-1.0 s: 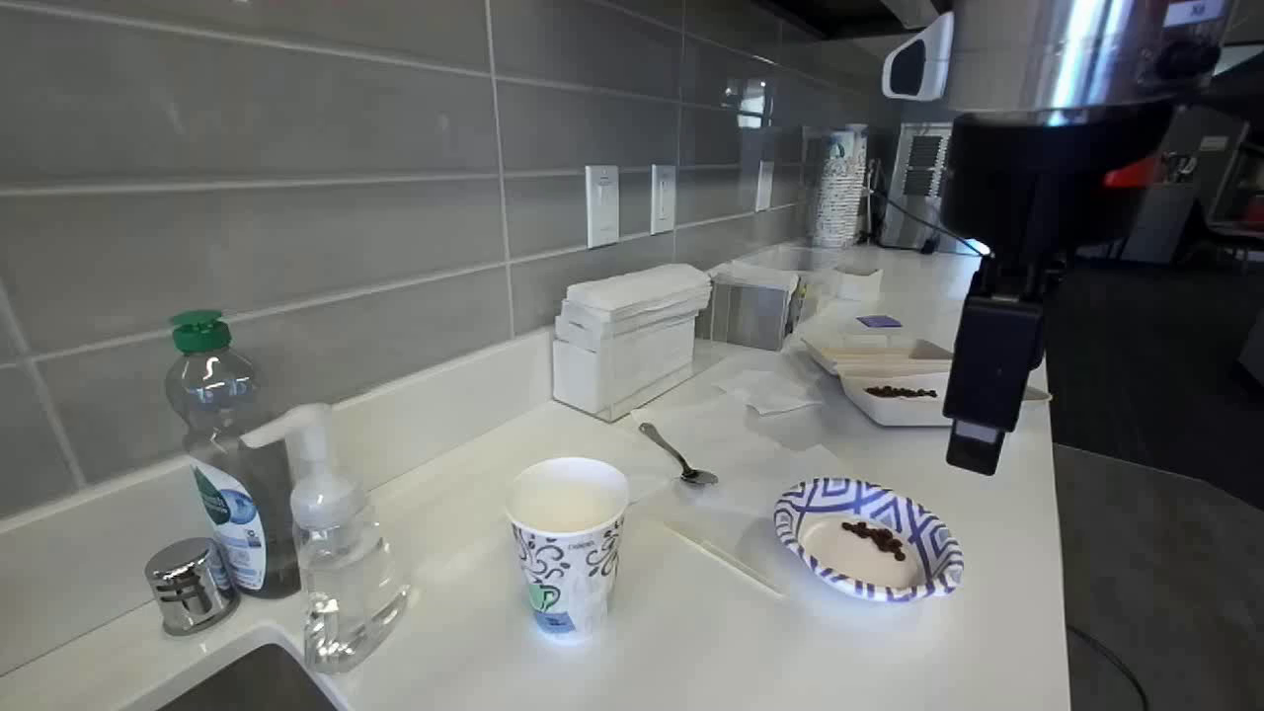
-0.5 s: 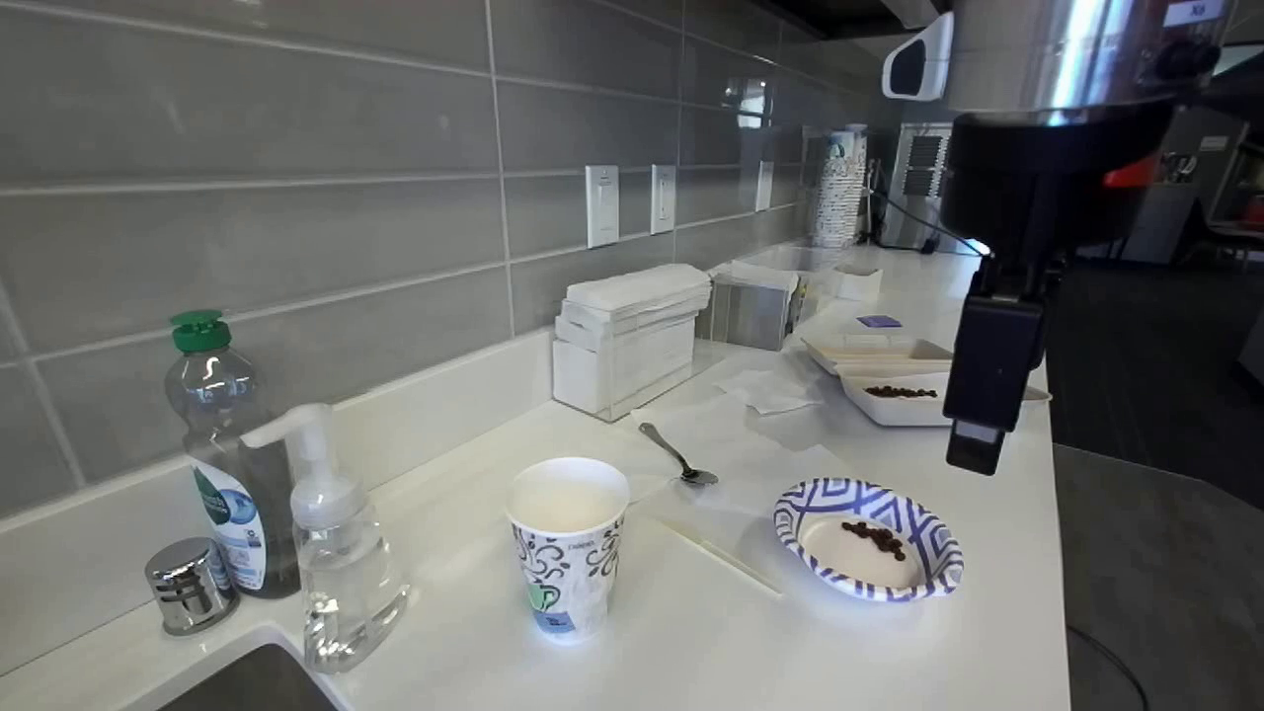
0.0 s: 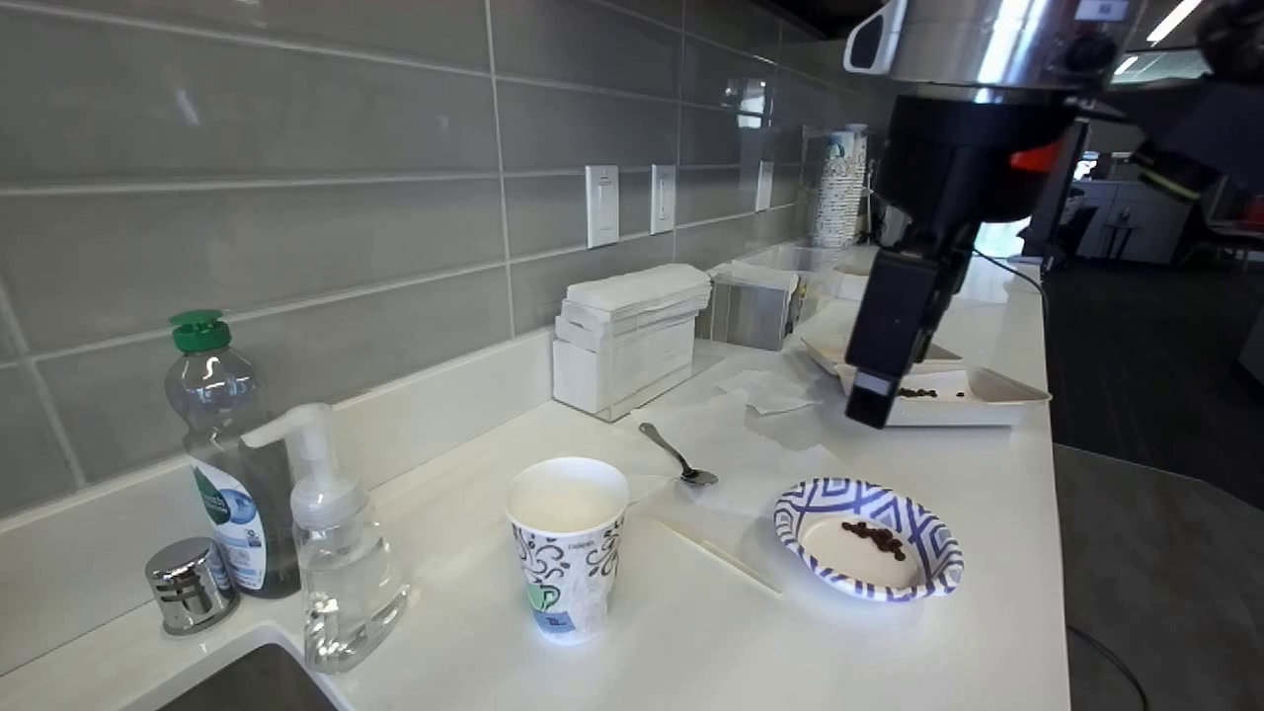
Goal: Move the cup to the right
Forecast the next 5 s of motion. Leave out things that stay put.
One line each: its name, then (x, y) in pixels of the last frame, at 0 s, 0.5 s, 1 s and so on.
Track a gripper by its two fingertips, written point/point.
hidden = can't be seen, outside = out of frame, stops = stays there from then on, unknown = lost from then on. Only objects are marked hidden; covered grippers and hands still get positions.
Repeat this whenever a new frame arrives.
patterned white paper cup: (569, 547) (569, 547) (569, 547) (569, 547) (569, 549) (589, 520) (675, 415) (804, 325) (832, 309) (833, 294) (812, 291)
gripper: (904, 359)/(869, 419) (781, 355)/(733, 390) (686, 394)/(627, 421) (617, 443)/(574, 458) (608, 501)/(579, 514) (614, 501)/(612, 502) (710, 382)/(707, 382) (856, 307)/(853, 307) (879, 301)/(877, 301) (875, 287)/(873, 286) (831, 280)/(829, 280)

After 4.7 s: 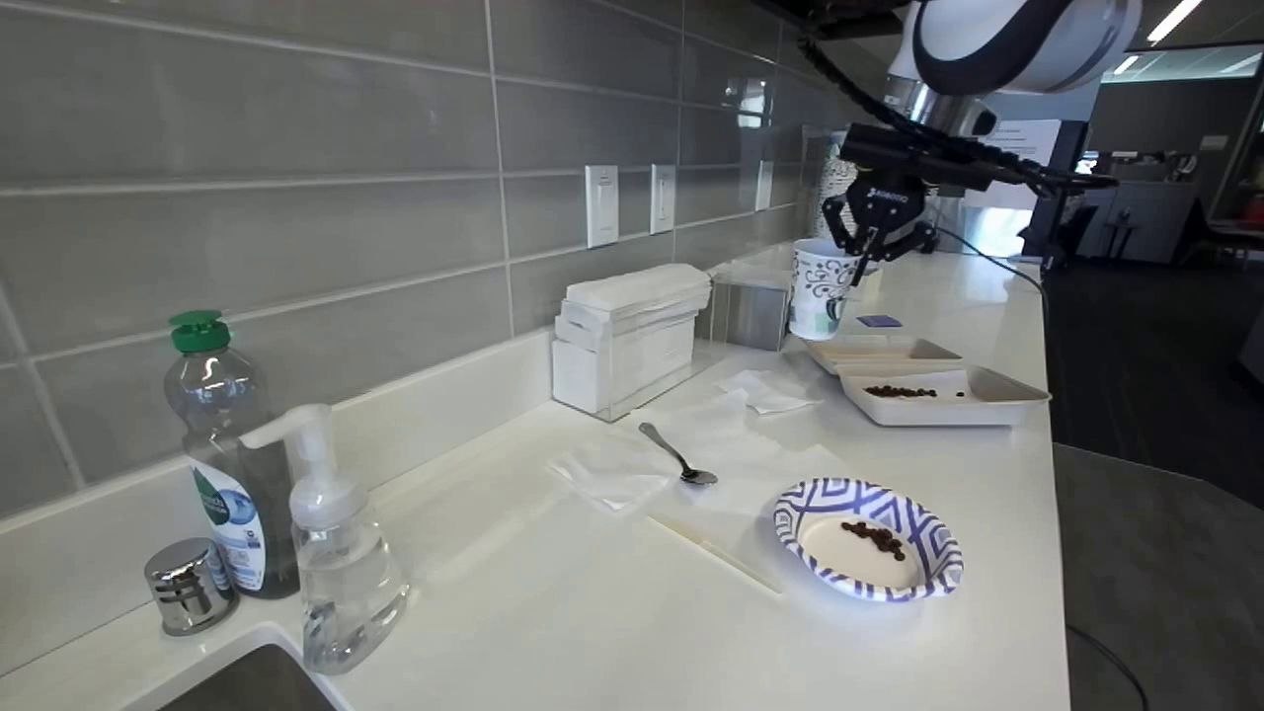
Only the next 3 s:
patterned white paper cup: (822, 288) (804, 294) (786, 302) (772, 324) stops
gripper: (854, 285)/(852, 284) (821, 279)/(819, 278) (809, 300)/(808, 300) (795, 323)/(794, 322) (803, 326)/(787, 320) (837, 287)/(785, 276) (905, 278)/(837, 269)

